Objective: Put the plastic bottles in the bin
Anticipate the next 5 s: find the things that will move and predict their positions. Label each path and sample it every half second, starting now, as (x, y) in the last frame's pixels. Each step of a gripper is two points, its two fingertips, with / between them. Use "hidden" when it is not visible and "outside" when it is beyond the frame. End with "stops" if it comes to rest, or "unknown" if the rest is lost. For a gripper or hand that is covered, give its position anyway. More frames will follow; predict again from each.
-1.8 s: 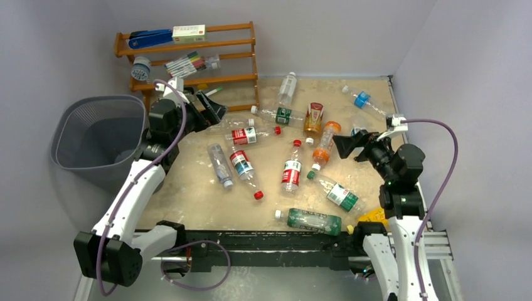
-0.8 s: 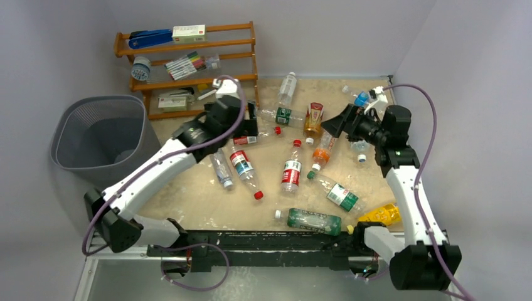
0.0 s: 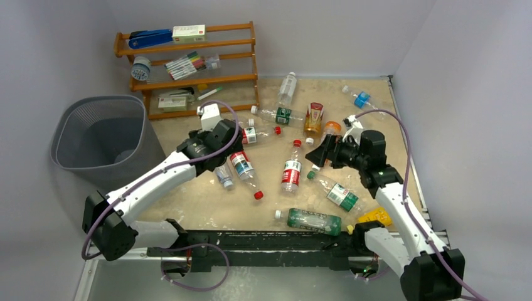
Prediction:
clear bottle with pale label: (220, 165) (220, 165) (219, 164) (202, 147) (141, 113) (106, 94) hidden hidden hidden hidden hidden
grey mesh bin: (108, 143) (108, 143) (108, 143) (108, 143) (108, 143) (108, 143) (108, 143) (110, 144) (115, 148) (121, 151) (126, 149)
robot's left gripper: (208, 149)/(234, 142) (201, 168)/(224, 159) (211, 169)/(225, 164) (203, 141)/(216, 137) (141, 97)/(158, 87) (83, 120)/(98, 108) (97, 127)/(121, 111) (116, 123)/(139, 108) (147, 118)/(157, 112) (154, 113)/(156, 113) (161, 109)/(164, 108)

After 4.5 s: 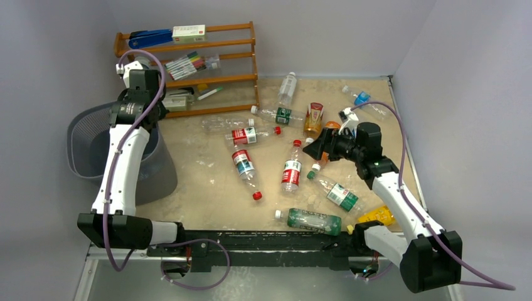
red-capped bottle with red and blue label: (245, 170) (245, 170) (245, 170) (245, 170) (245, 170) (245, 170) (246, 171) (248, 162) (224, 105) (167, 98) (121, 103)
grey mesh bin: (121, 151) (126, 149) (131, 146) stops
robot's left gripper: (154, 114)/(156, 113) (161, 109)/(163, 109) (152, 89)/(172, 80) (211, 103)/(233, 101) (229, 149)/(250, 147) (236, 164)/(255, 159) (239, 168)/(254, 165) (240, 158)/(254, 156) (222, 106)/(238, 102) (147, 91)/(166, 81) (109, 104)/(128, 90)
robot's right gripper: (304, 149)/(320, 148) (303, 148)/(319, 147) (303, 148)/(319, 147) (305, 145)/(322, 145) (306, 149)/(323, 149) (308, 152)/(325, 152) (308, 155)/(325, 155) (306, 144)/(323, 148) (302, 133)/(319, 136) (302, 140)/(317, 141) (302, 150)/(316, 151)

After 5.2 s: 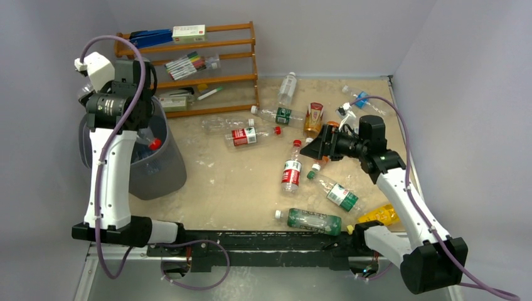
red-capped bottle with red and blue label: (118, 117) (144, 140) (151, 146) stops
robot's left gripper: (105, 120)/(126, 105) (114, 124)/(139, 107) (162, 93)/(188, 79) (250, 91)/(276, 88) (234, 112)/(258, 116) (224, 121)/(246, 125) (233, 130)/(253, 137) (235, 131)/(255, 138) (240, 143)/(259, 152) (241, 147)/(260, 157) (241, 135)/(258, 147)
robot's right gripper: (301, 151)/(315, 151) (302, 160)/(316, 159) (303, 168)/(317, 168) (299, 183)/(310, 185) (308, 182)/(321, 177) (308, 187)/(322, 183) stops

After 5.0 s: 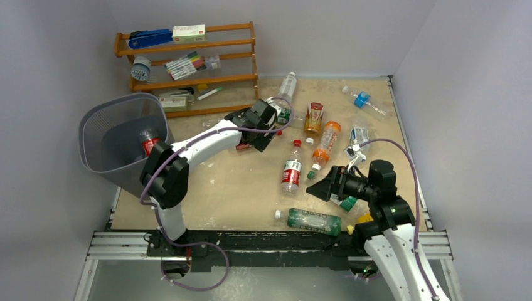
red-capped bottle with red and white label: (255, 141) (255, 139) (256, 139) (255, 140) (251, 139) (248, 111) hidden hidden (140, 151) (136, 154) (136, 154)
robot's left gripper: (243, 133)/(259, 145) (247, 132)/(260, 145) (247, 130)/(259, 142) (246, 136)/(256, 146) (241, 140)/(252, 149) (230, 93)/(247, 98) (150, 74)/(170, 70) (109, 106)/(132, 96) (106, 105)/(135, 93) (158, 75)/(188, 70) (211, 87)/(238, 92)

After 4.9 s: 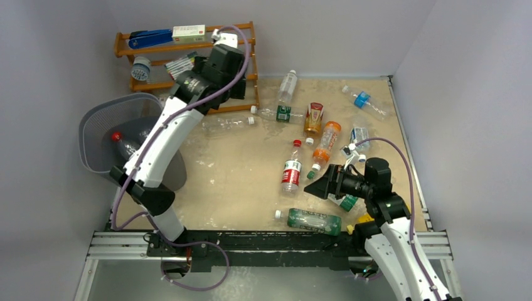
clear unlabelled bottle with white cap: (227, 125) (227, 125) (227, 125) (227, 125) (230, 127) (236, 130) (225, 115) (202, 90) (200, 111) (196, 125) (188, 139)
robot's left gripper: (206, 84)/(234, 87) (229, 98)/(251, 106) (221, 106)/(241, 113) (225, 118)/(243, 126) (224, 117)/(242, 125) (225, 133)/(238, 139) (221, 114)/(236, 119) (181, 82)/(202, 82) (121, 90)/(145, 81) (149, 94)/(173, 87) (202, 109)/(226, 102)

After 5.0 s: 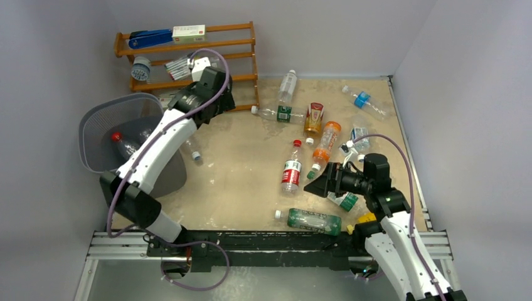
clear unlabelled bottle with white cap: (188, 140) (193, 138) (198, 139) (202, 140) (213, 144) (198, 101) (137, 83) hidden hidden hidden hidden
robot's left gripper: (202, 110)/(226, 103) (196, 129)/(216, 121) (186, 128)/(207, 122) (192, 137)/(212, 133) (206, 141)/(220, 140) (190, 83)/(210, 77) (118, 91)/(142, 77) (127, 105)/(156, 90) (210, 106)/(238, 103) (219, 128)/(245, 128) (216, 127)/(243, 128)
robot's right gripper: (305, 187)/(317, 186) (304, 191)/(316, 189) (304, 193)/(316, 191) (304, 192)/(316, 191) (304, 192)/(316, 191) (305, 193)/(317, 192) (305, 194)/(317, 193) (305, 192)/(318, 192) (305, 179)/(320, 179) (303, 175)/(319, 175) (274, 172)/(294, 173)

